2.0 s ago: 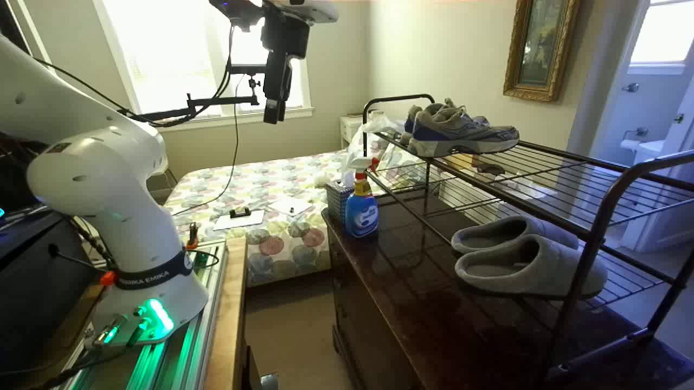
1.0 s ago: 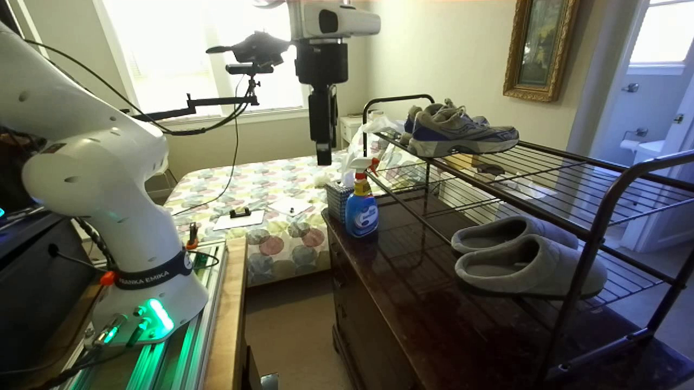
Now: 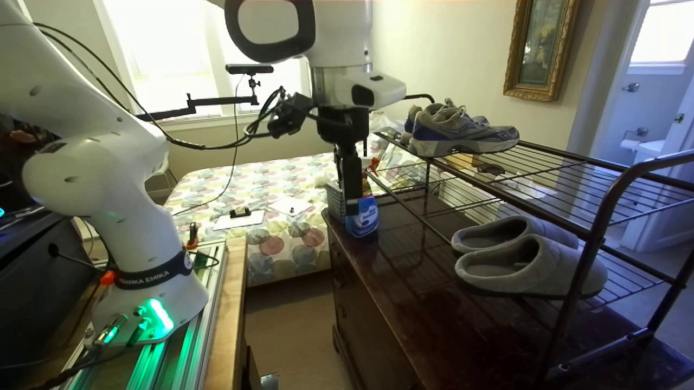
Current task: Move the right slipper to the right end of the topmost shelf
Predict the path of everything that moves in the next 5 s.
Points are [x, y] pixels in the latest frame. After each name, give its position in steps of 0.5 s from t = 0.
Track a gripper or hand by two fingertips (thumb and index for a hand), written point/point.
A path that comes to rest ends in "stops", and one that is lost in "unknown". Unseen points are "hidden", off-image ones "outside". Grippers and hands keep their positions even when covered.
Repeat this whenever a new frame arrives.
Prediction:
gripper: [352, 214]/[346, 190] [356, 237]/[350, 208] [371, 234]/[367, 204] [404, 252]/[402, 222] [415, 263]/[414, 232] [425, 261]/[422, 229] [463, 252]/[452, 222] [471, 250]/[453, 223] [485, 225]/[465, 201] [491, 249]/[471, 222] [509, 257]/[481, 230]

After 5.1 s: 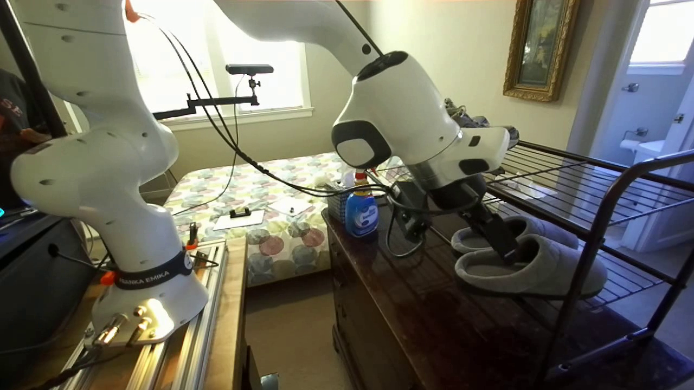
gray slipper: [530, 268] [530, 268] [530, 268] [530, 268] [530, 268] [530, 270] [530, 272] [529, 275] [487, 310] [463, 338] [468, 326]
gripper: [511, 260]/[481, 233] [521, 295]/[487, 261] [523, 304]/[489, 269] [534, 277]/[498, 245] [535, 297]/[501, 262] [542, 302]/[513, 273] [537, 294]/[526, 283] [531, 300]/[529, 298] [486, 335]/[484, 332] [452, 377]/[450, 374] [475, 346]/[473, 343]

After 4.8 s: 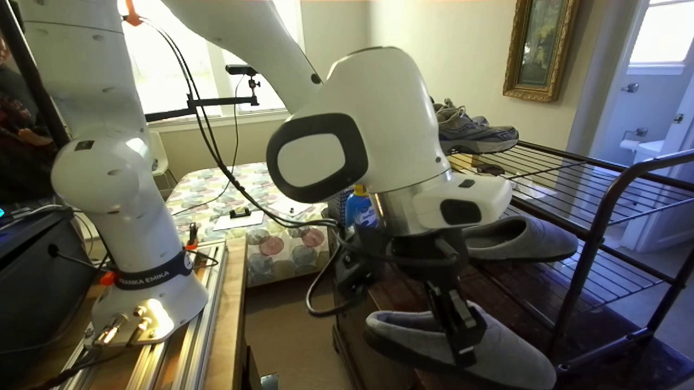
gray slipper: [461, 348] [480, 294] [499, 239] [530, 141] [520, 102] [520, 82] [536, 76] [554, 66] [566, 64] [568, 77] [576, 95]
human hand: [39, 133]/[53, 142] [37, 132]/[51, 140] [35, 130]/[49, 139] [35, 129]/[49, 137] [32, 130]/[46, 139] [25, 132]/[38, 141] [23, 133]/[36, 141] [20, 133]/[34, 141] [22, 131]/[35, 139] [28, 128]/[41, 135] [32, 128]/[44, 136]
gripper: [467, 363]/[465, 360] [483, 322]/[481, 320] [481, 241]/[480, 239] [513, 144]/[512, 143] [522, 103]/[520, 102] [527, 80]/[525, 79] [538, 81]/[535, 81] [575, 66]/[572, 65] [581, 56]/[578, 56] [585, 79]/[583, 78] [590, 97]/[587, 96]

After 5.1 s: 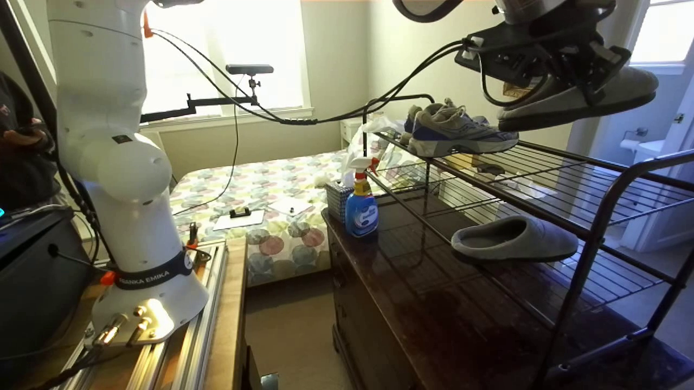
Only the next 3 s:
gray slipper: [580, 101] [573, 132] [596, 139] [609, 154] [612, 167] [612, 171] [612, 172]
gripper: [596, 100]/[593, 99] [590, 137]/[587, 136] [616, 140]/[613, 139] [628, 161]/[625, 159] [632, 175]/[629, 173] [637, 180]/[618, 170] [691, 124]/[631, 110]

